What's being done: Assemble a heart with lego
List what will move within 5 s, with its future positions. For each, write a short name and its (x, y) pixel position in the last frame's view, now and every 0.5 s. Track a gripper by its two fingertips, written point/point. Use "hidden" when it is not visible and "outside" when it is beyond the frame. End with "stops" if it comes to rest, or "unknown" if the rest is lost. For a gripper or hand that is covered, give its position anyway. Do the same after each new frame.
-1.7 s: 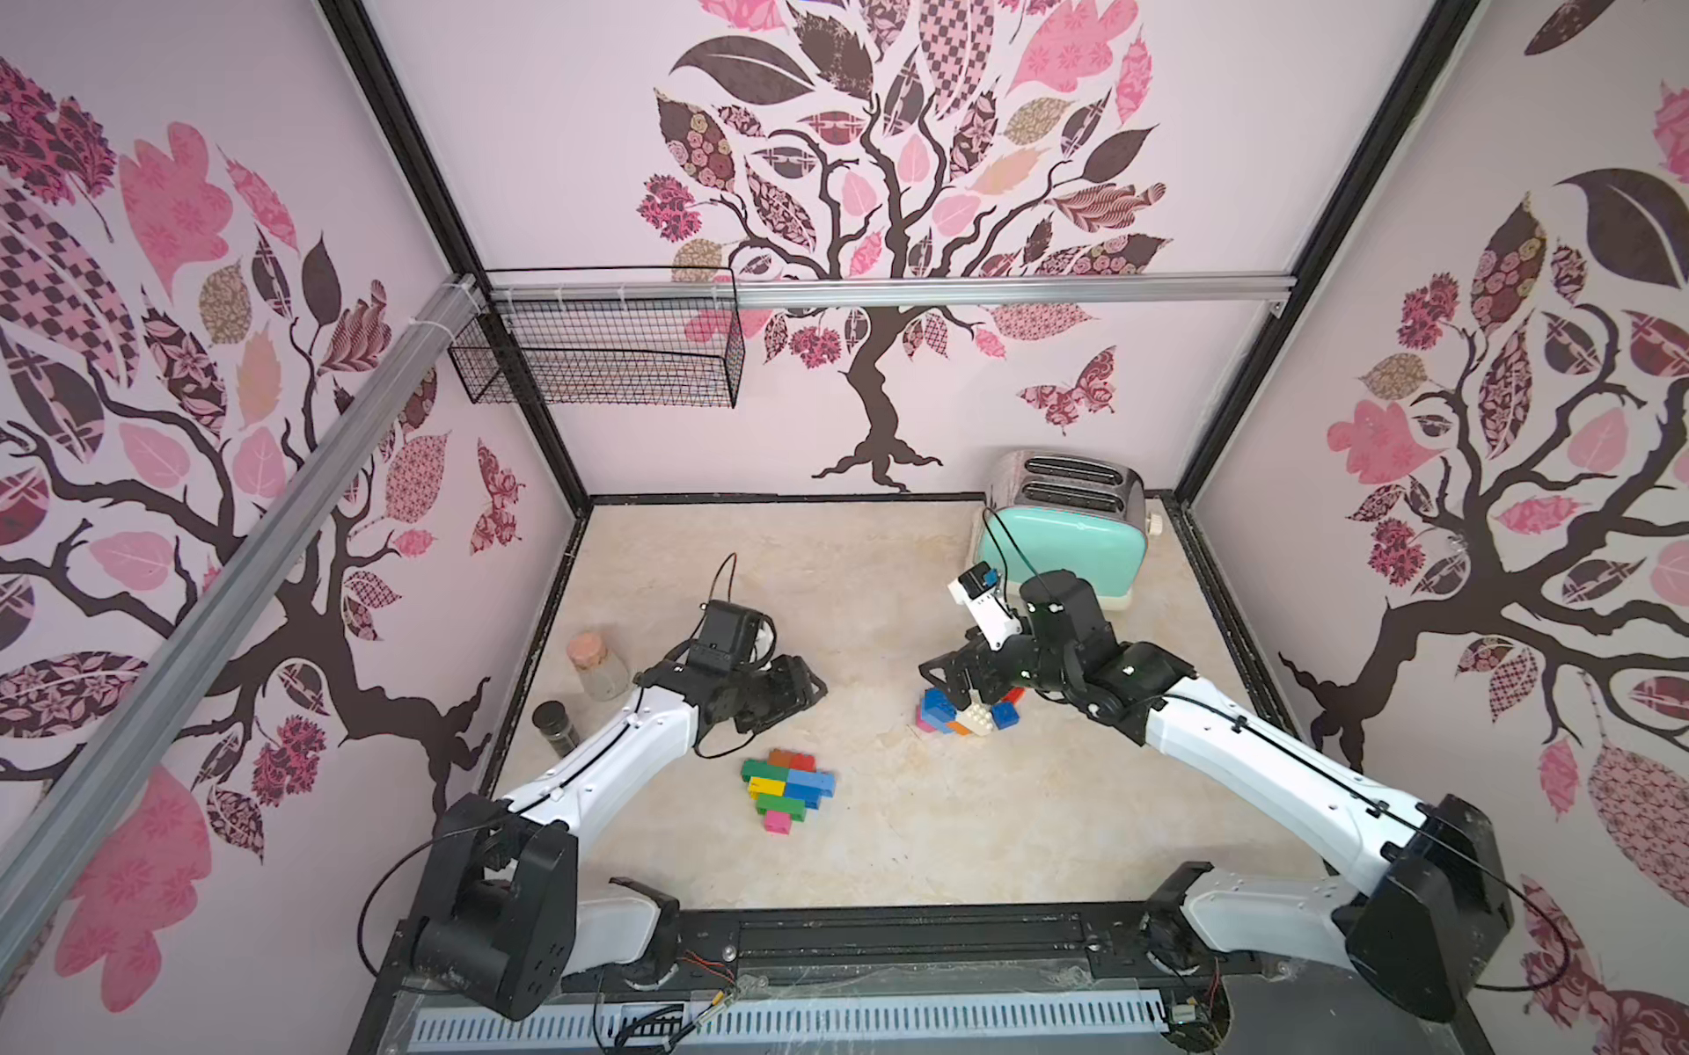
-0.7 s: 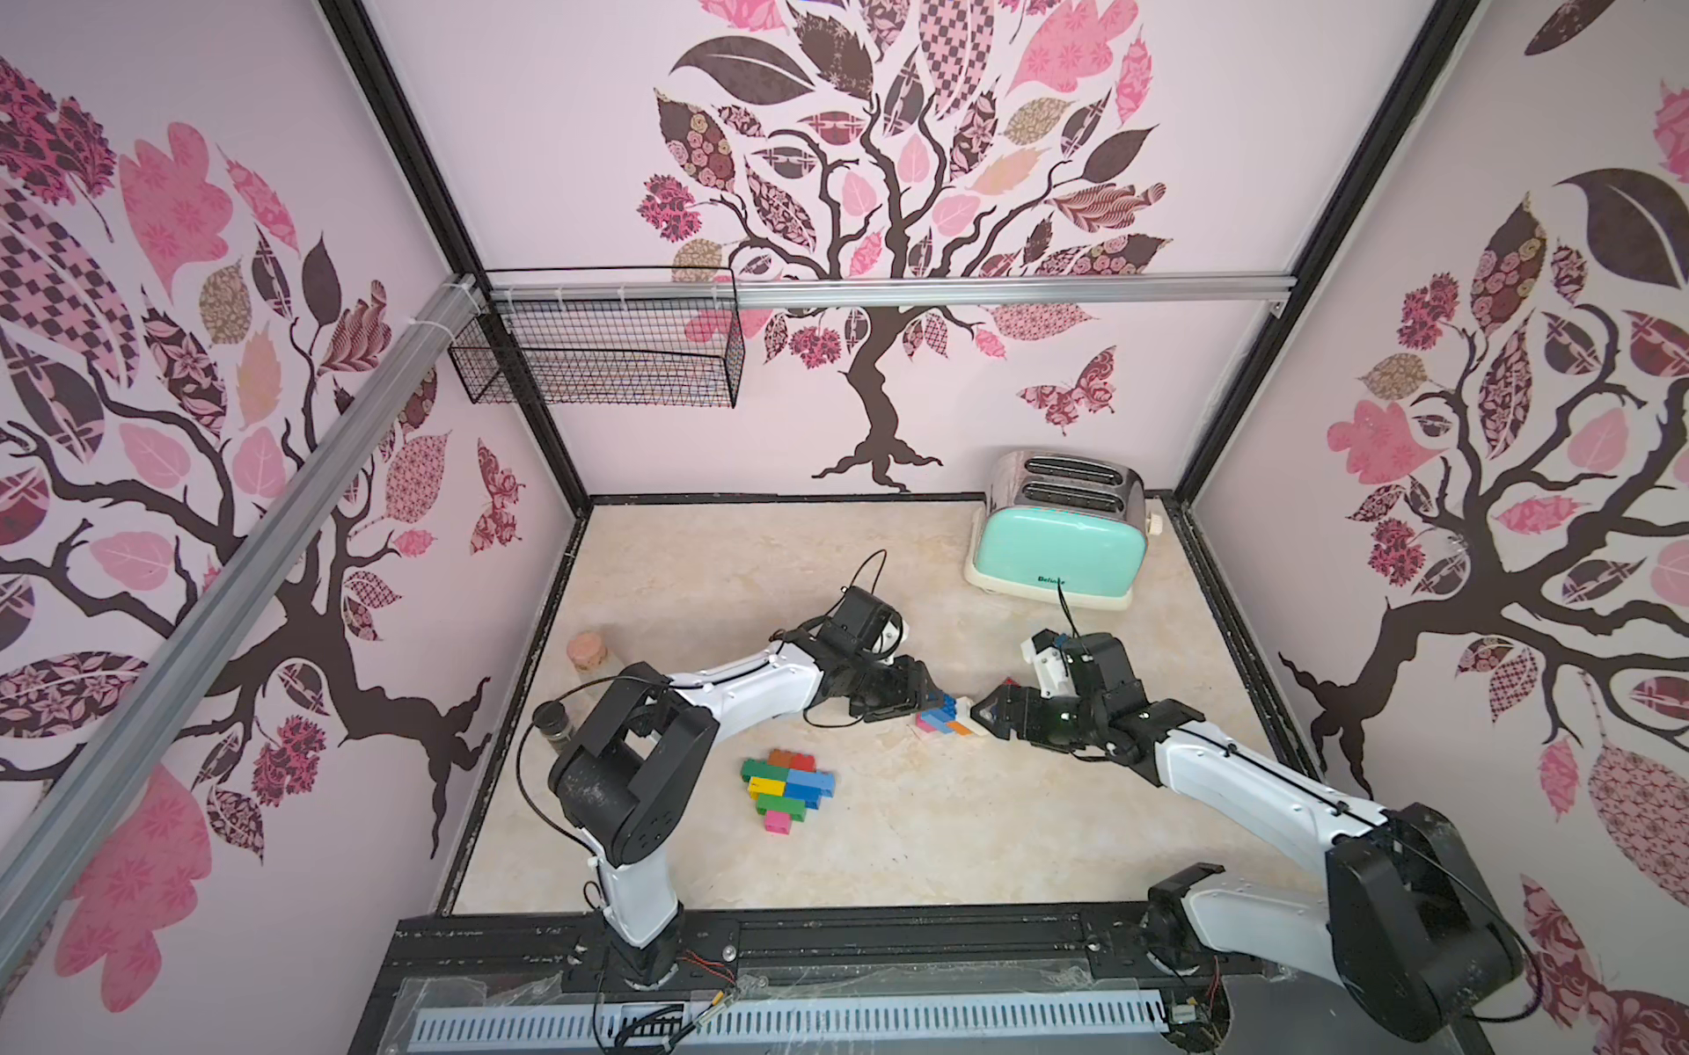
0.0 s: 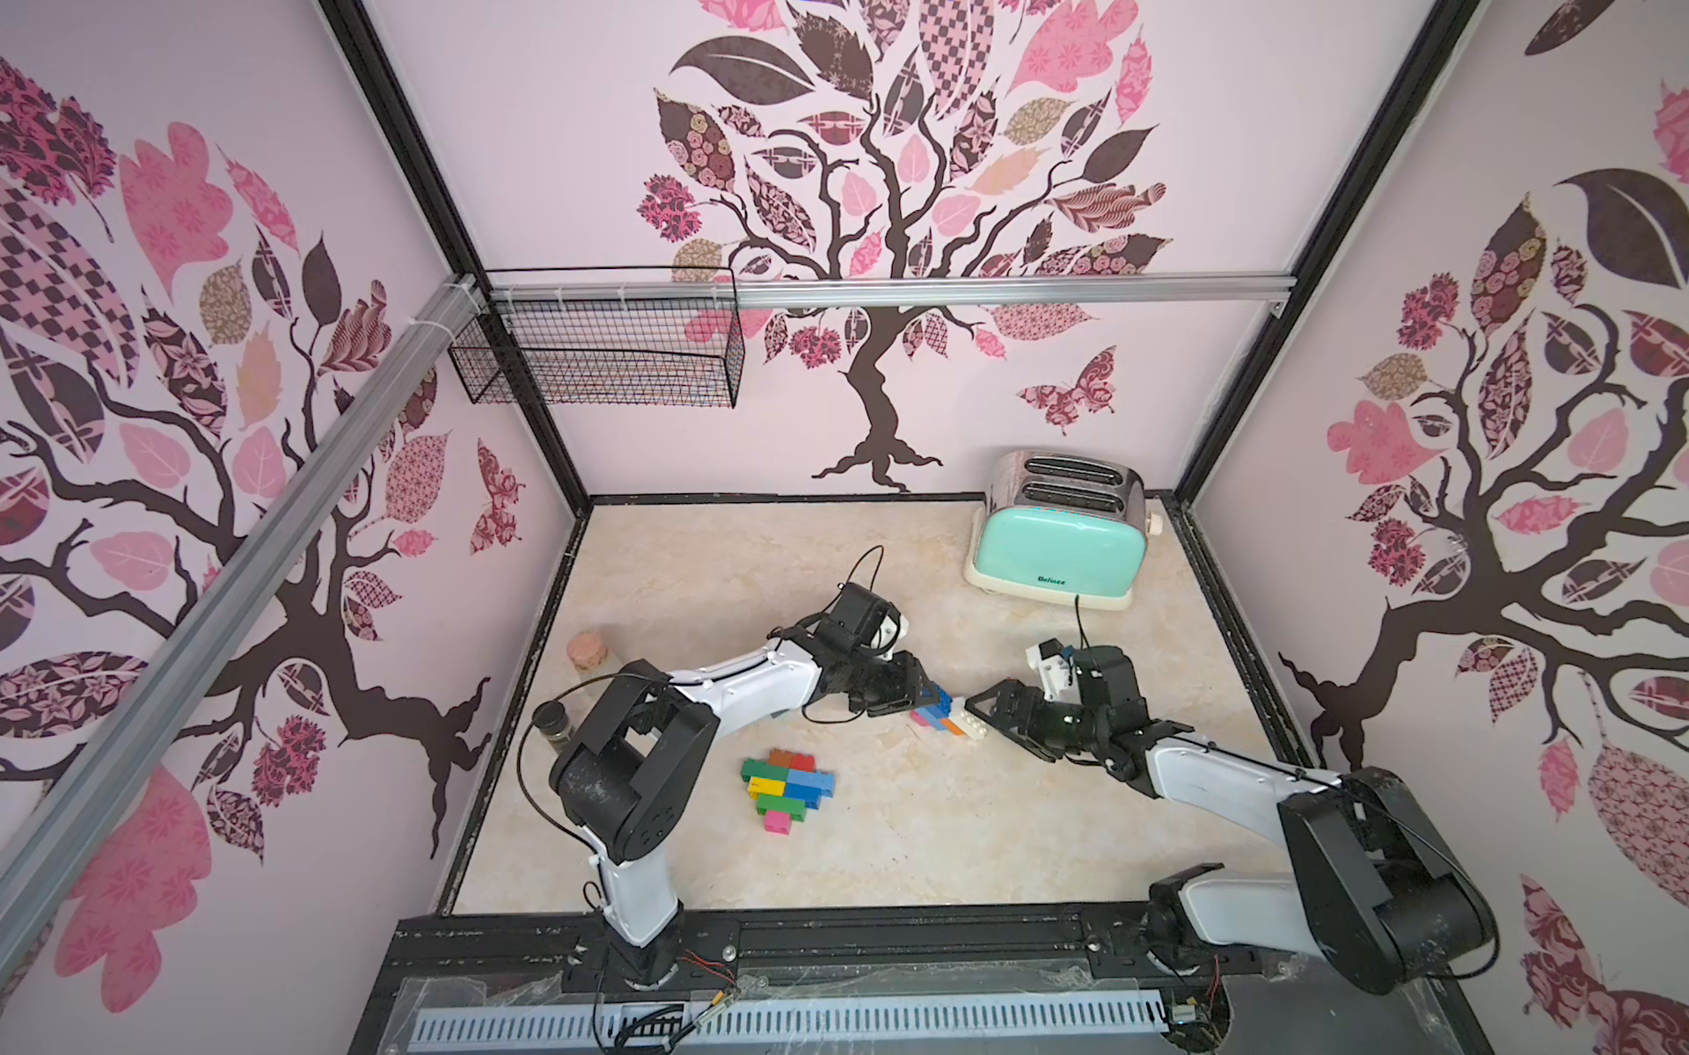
long green lego brick: hidden hidden hidden hidden hidden (773, 699) (772, 700) (771, 702) (773, 702) hidden (877, 790)
robot's left gripper: (913, 702)/(935, 696) (902, 699)/(920, 690) (891, 709)/(910, 699) (888, 708)/(912, 694) (862, 700)/(890, 685) (750, 692)/(783, 674) (750, 701)/(786, 690) (754, 698)/(776, 695) (780, 695)/(799, 696) (842, 756)/(861, 763) (866, 785)/(893, 798)
robot's right gripper: (967, 705)/(1000, 723) (961, 703)/(988, 724) (952, 697)/(978, 717) (948, 693)/(976, 711) (963, 698)/(999, 711) (968, 689)/(1015, 686) (970, 695)/(1017, 689) (968, 699)/(1015, 692) (971, 701)/(1018, 692) (982, 693)/(1032, 682) (991, 692)/(1042, 682)

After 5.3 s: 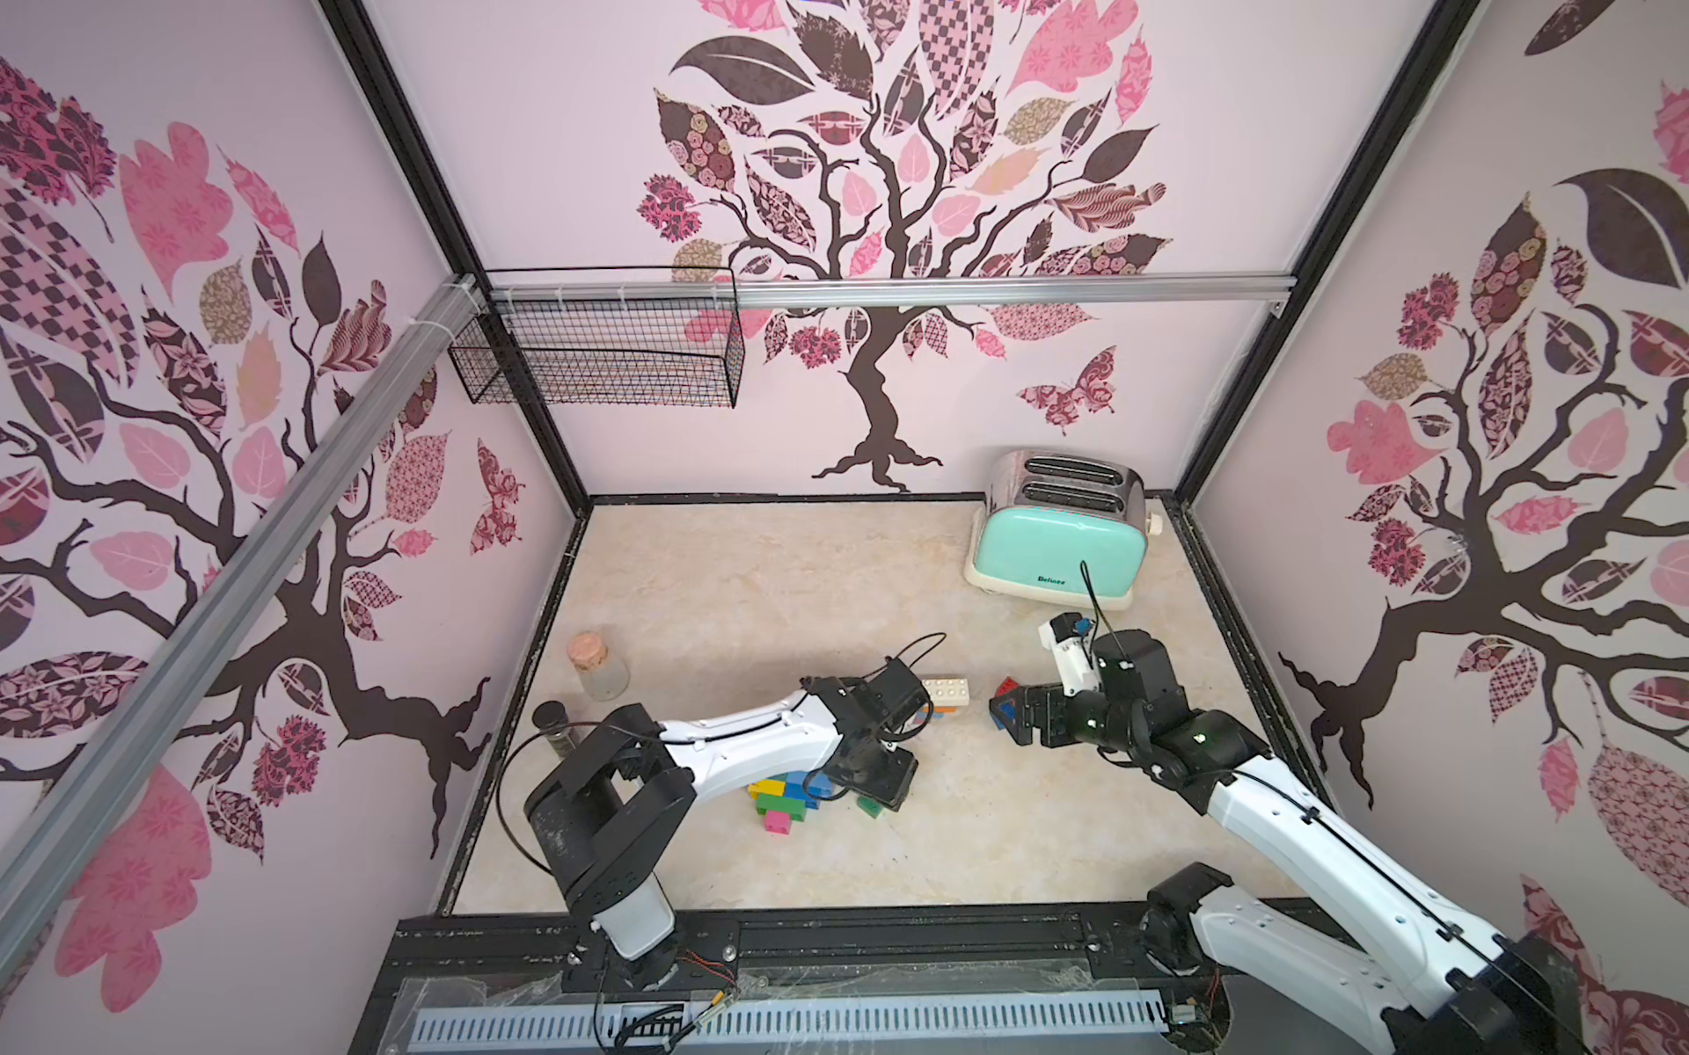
long green lego brick: (879, 789) (879, 789) hidden hidden hidden hidden hidden hidden hidden hidden (867, 754)
robot's left gripper: (867, 778)/(902, 794) (800, 729)/(838, 728) (757, 723)/(794, 715) (753, 731)/(791, 724) (751, 732)/(789, 725) (750, 732)/(788, 725) (749, 732)/(787, 725) (746, 731)/(784, 724) (744, 731)/(782, 723) (741, 729)/(779, 721) (732, 722)/(766, 708)
robot's right gripper: (991, 704)/(1038, 693) (921, 786)/(965, 769) (885, 812)/(934, 805) (835, 791)/(886, 781) (846, 794)/(883, 777) (883, 801)/(905, 787) (887, 807)/(911, 784) (883, 801)/(901, 780) (880, 798)/(896, 778) (882, 798)/(896, 780) (876, 769)/(886, 747)

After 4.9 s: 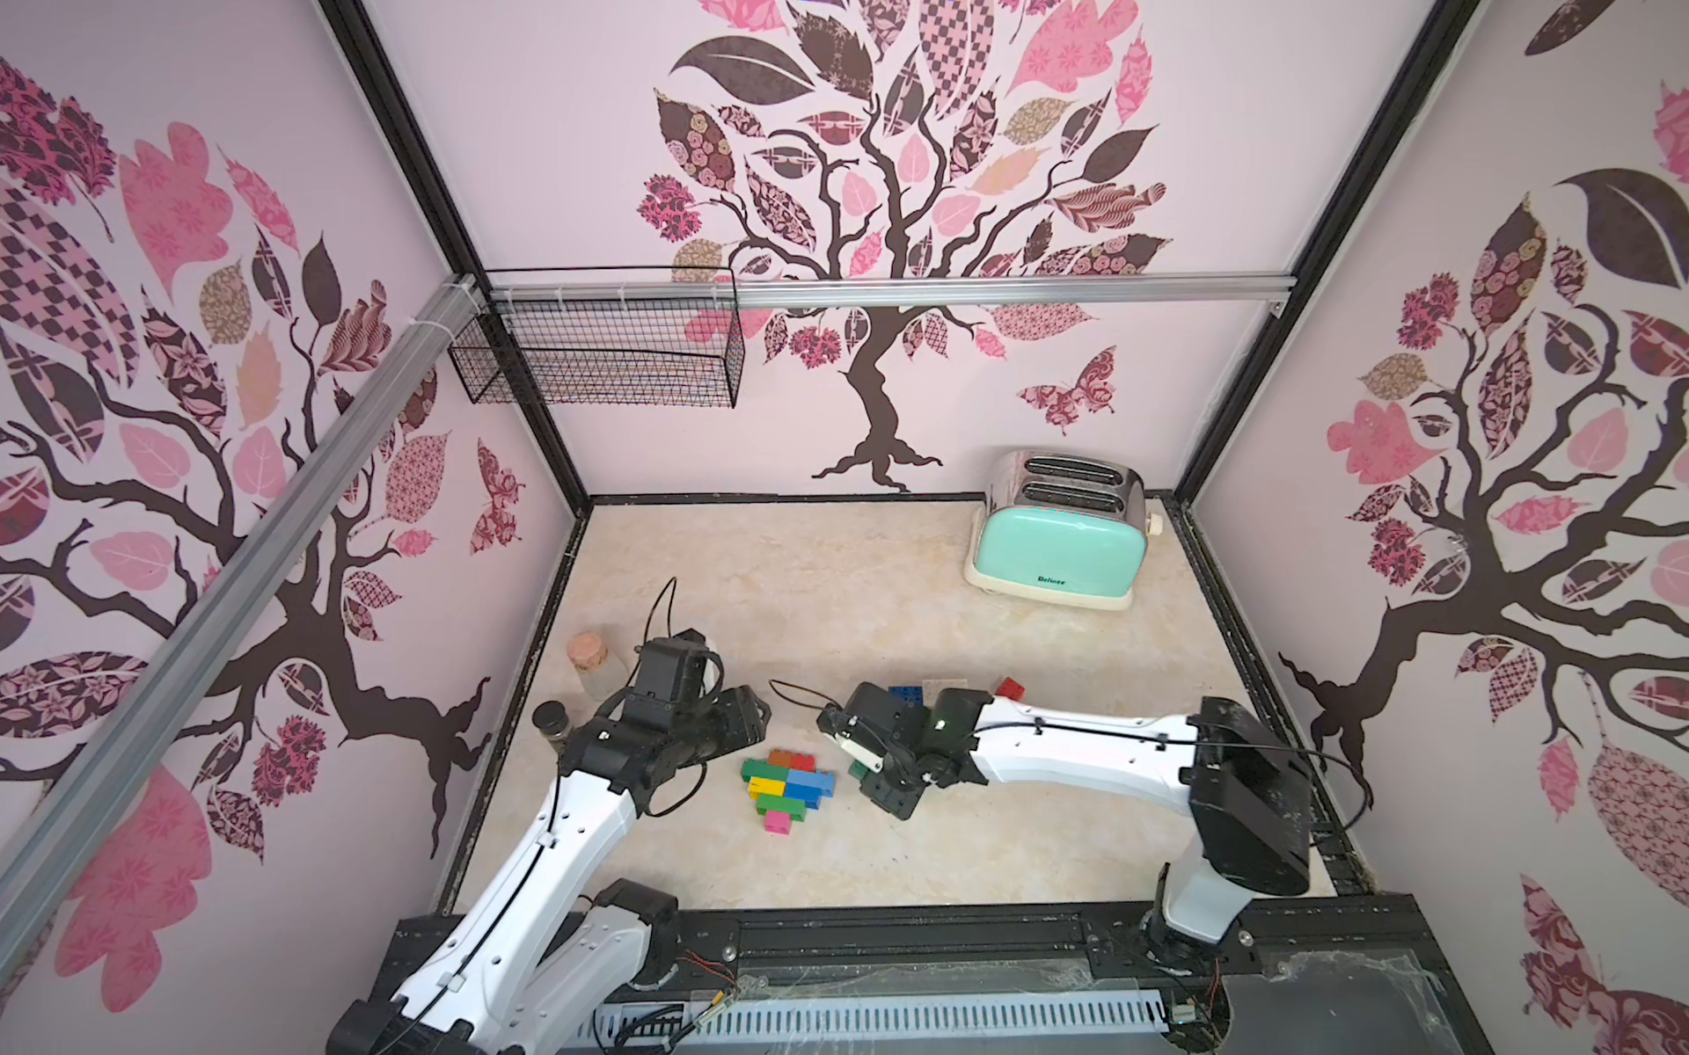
long green lego brick: (868, 775) (868, 699) (879, 680) (887, 678) (896, 686) stops
robot's left gripper: (733, 725)/(769, 712) (747, 713)/(779, 697) (771, 685)/(800, 670) (785, 676)/(812, 660) stops
robot's right gripper: (877, 784)/(888, 763) (870, 694)/(875, 671) (894, 680)/(894, 658) (899, 677)/(898, 656) (901, 690)/(901, 669) stops

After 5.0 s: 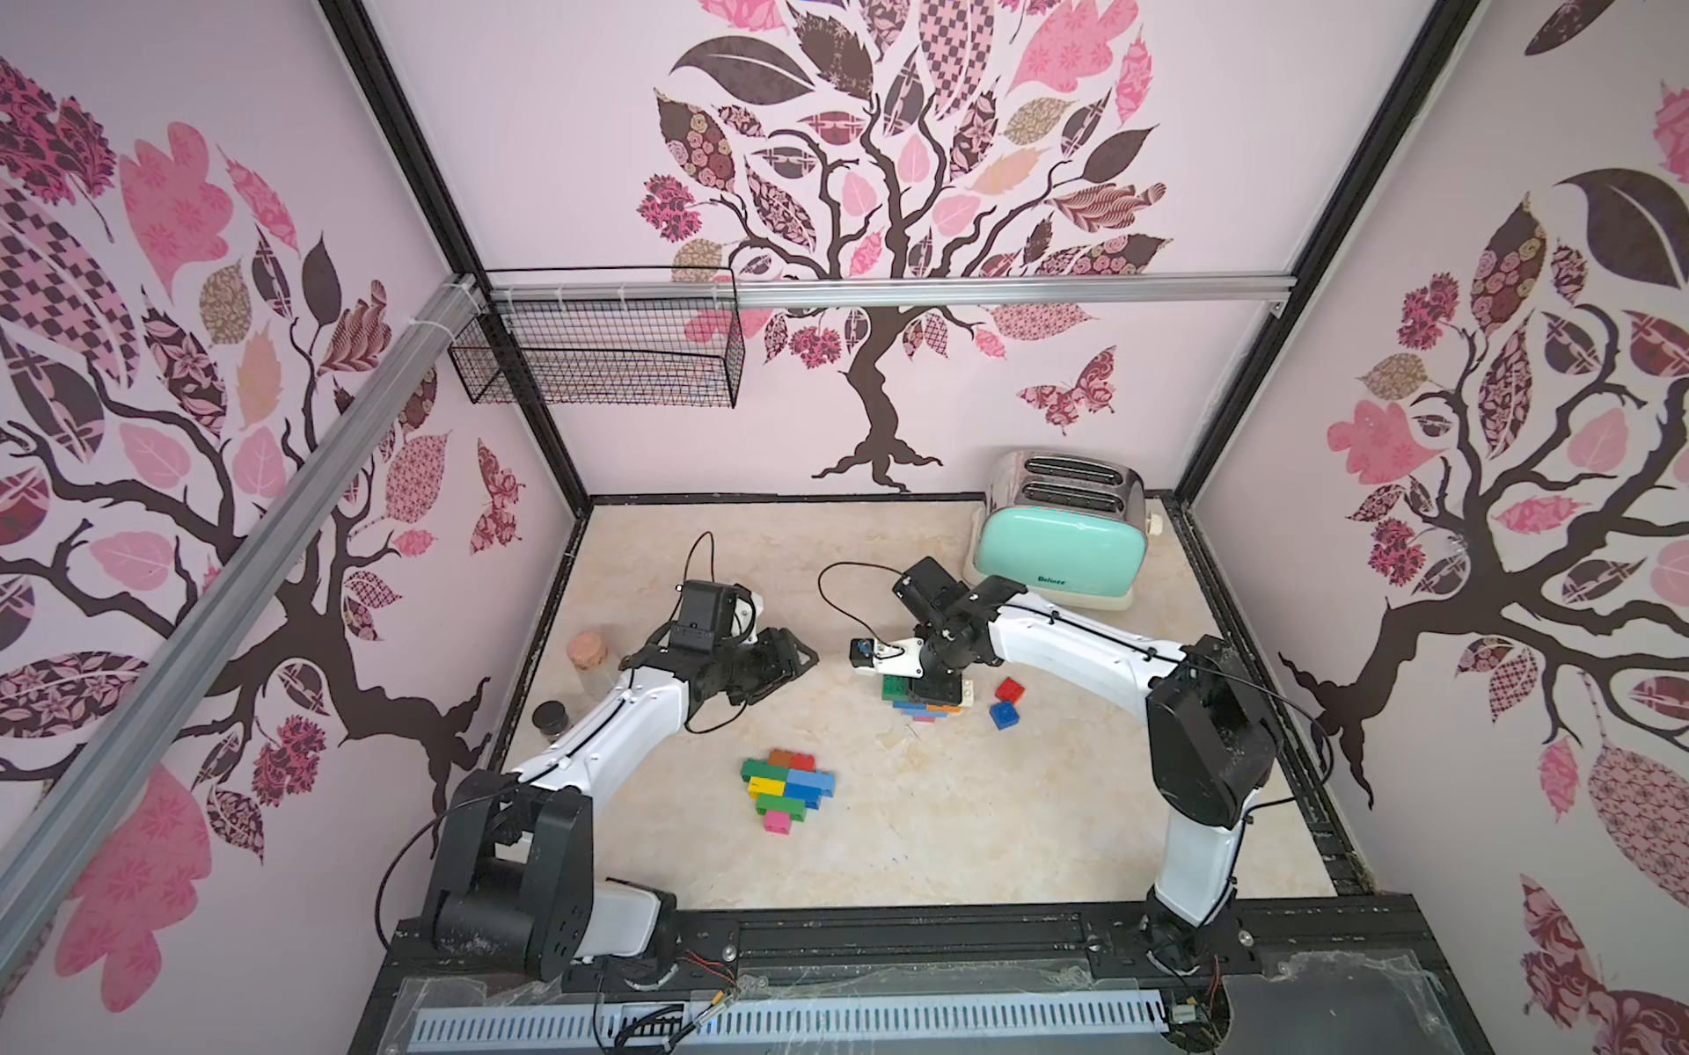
blue, white, orange and pink lego assembly: (932, 699) (932, 699) (926, 699) (932, 704) (913, 717) (911, 733) stops
long green lego brick: (905, 688) (905, 686) (900, 688) (908, 694) (887, 707) (887, 725) stops
robot's right gripper: (913, 695)/(913, 674) (912, 697)/(912, 677) (908, 696)/(909, 675) (917, 704)/(917, 683) (895, 716)/(896, 694) (894, 733)/(894, 710) (888, 757)/(890, 690) (918, 668)/(963, 607) (988, 653)/(1047, 635) (992, 707)/(1045, 696) (992, 713)/(1032, 702)

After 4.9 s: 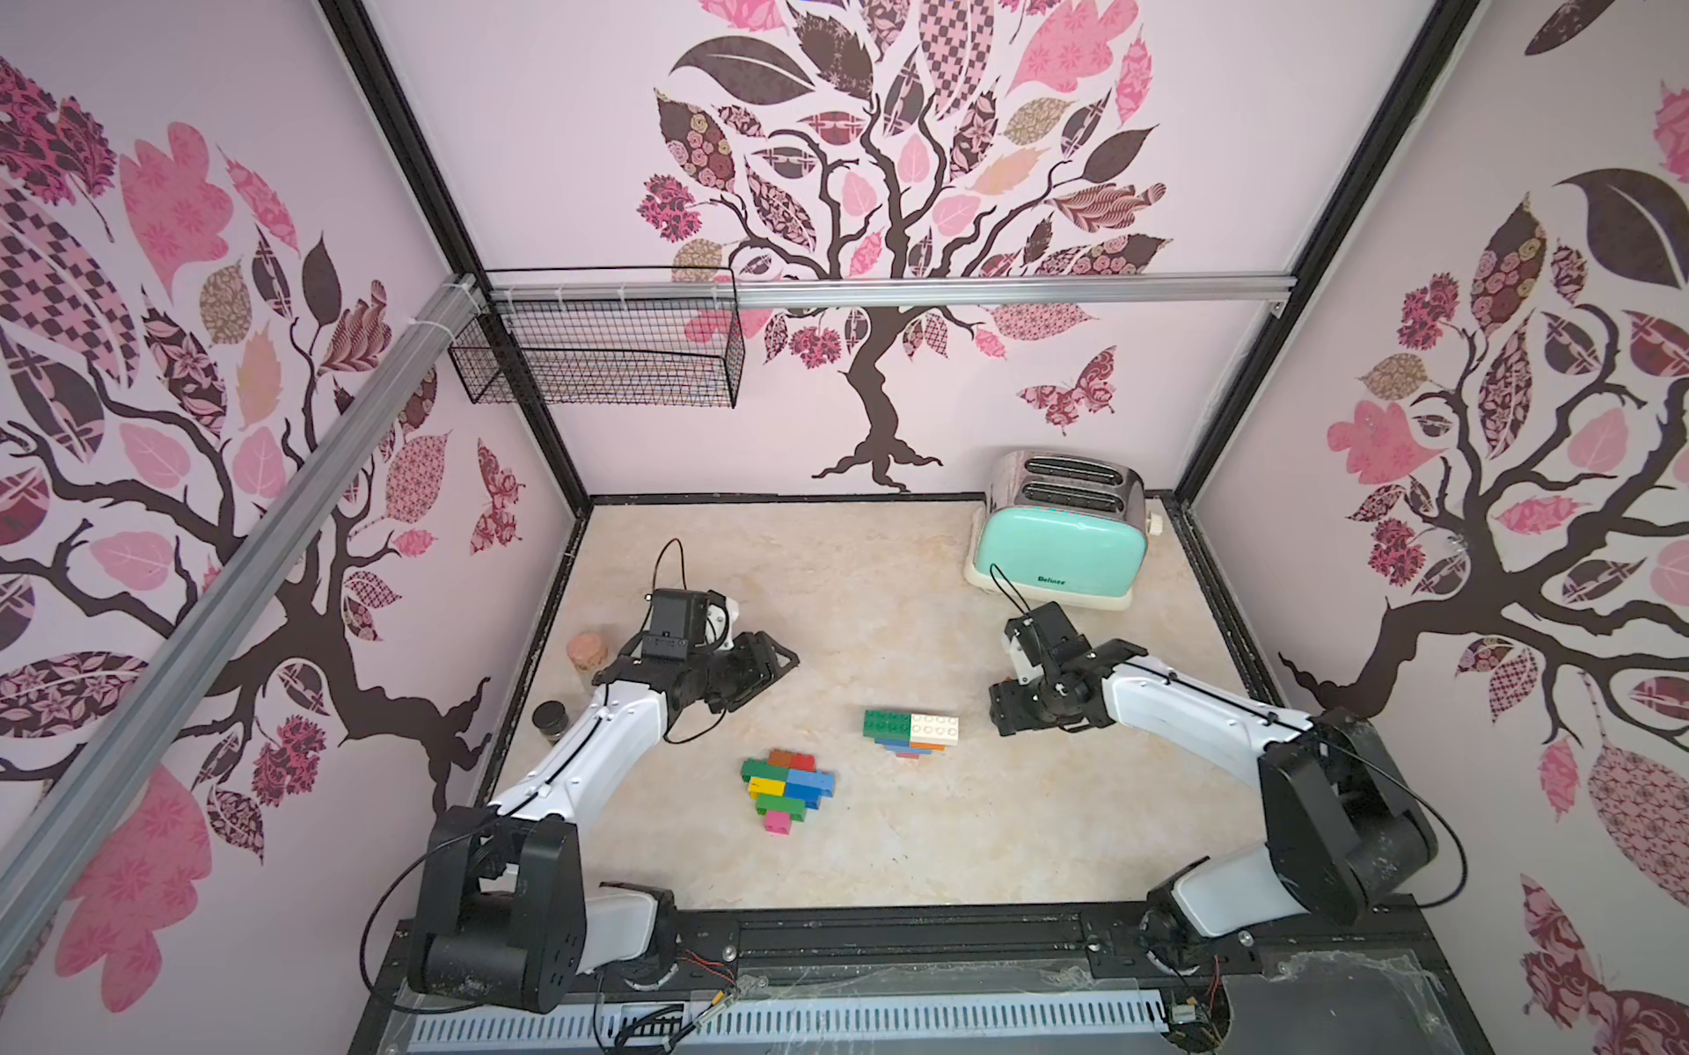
robot's left gripper: (771, 678)/(796, 659) (772, 678)/(798, 659) (781, 683)/(806, 665) (814, 703)/(840, 688) (844, 717)/(869, 707) (862, 731)/(885, 721) stops
robot's right gripper: (994, 714)/(1035, 704) (992, 712)/(1024, 701) (995, 714)/(1013, 706) (973, 687)/(988, 674) (940, 719)/(946, 697) (929, 732)/(933, 710) stops

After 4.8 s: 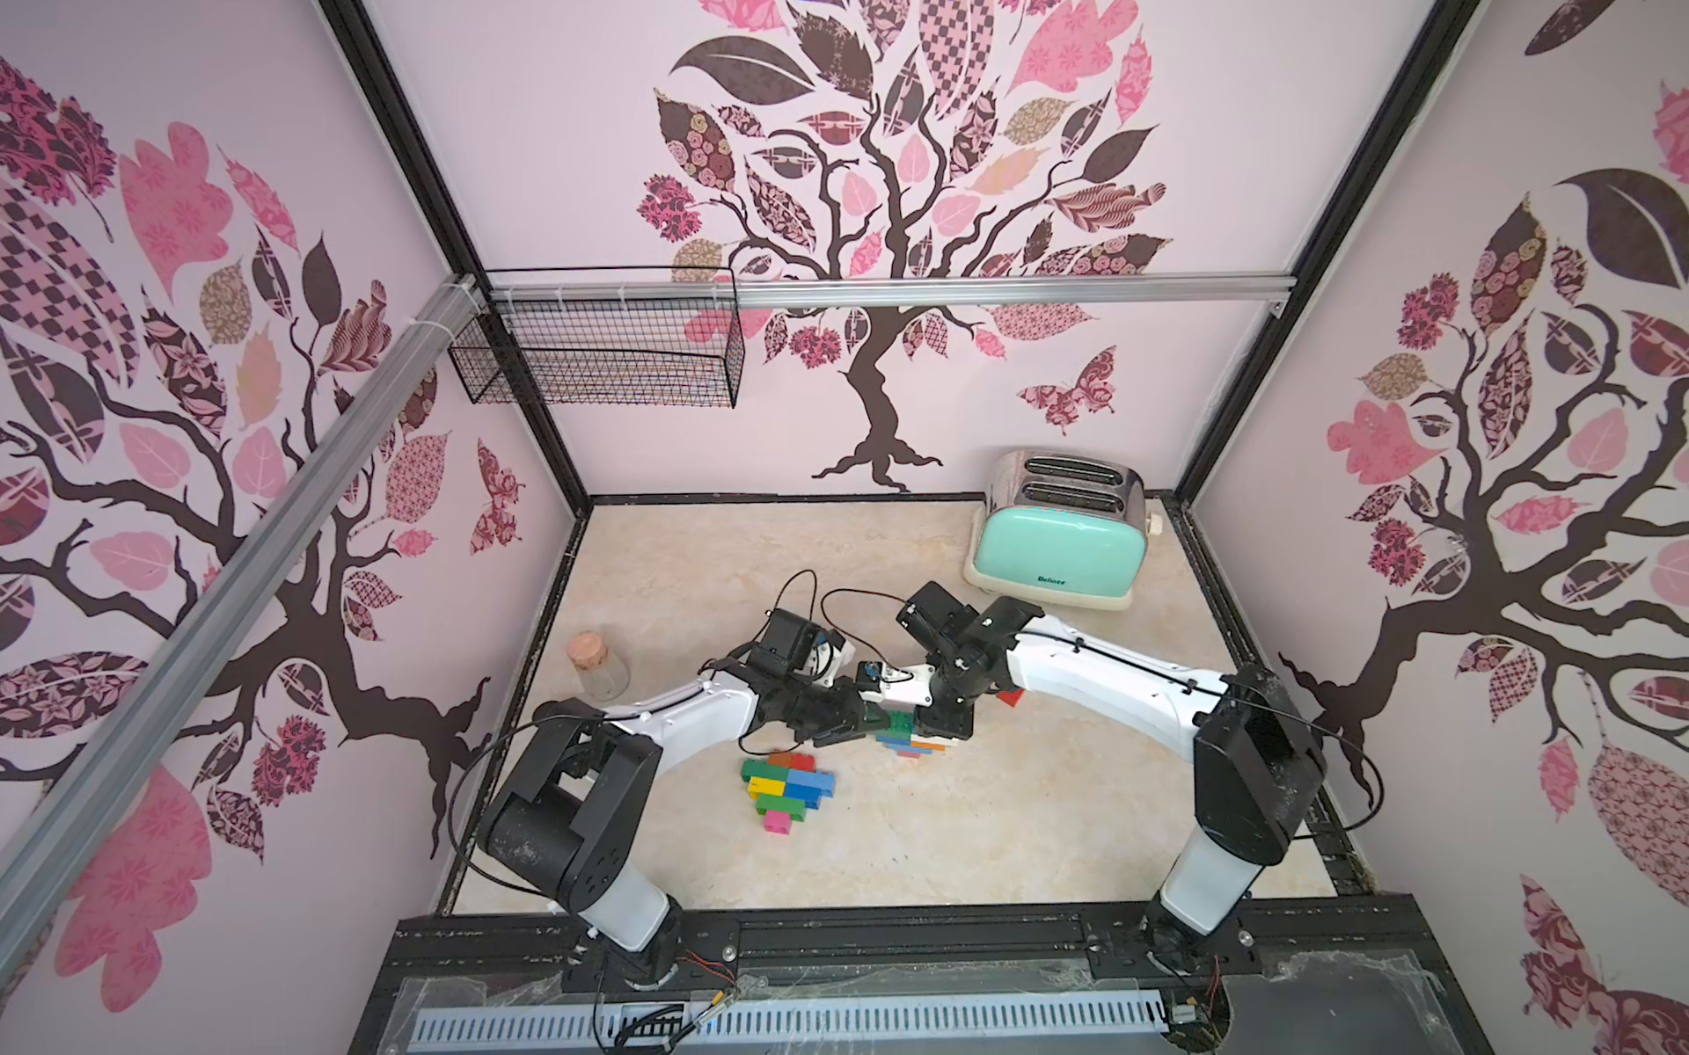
small red lego brick: (1008, 691) (1008, 691) (1008, 691) (1008, 691) (1008, 691) hidden hidden hidden hidden hidden (930, 653)
robot's right gripper: (923, 729)/(924, 707) (919, 732)/(922, 705) (912, 719)/(918, 683) (980, 652)/(1006, 628) (990, 673)/(1020, 654) (991, 700)/(1021, 683) (992, 701)/(1020, 683) (996, 697)/(1015, 685) (995, 696)/(1013, 685) (981, 682)/(995, 669) (925, 667)/(934, 648)

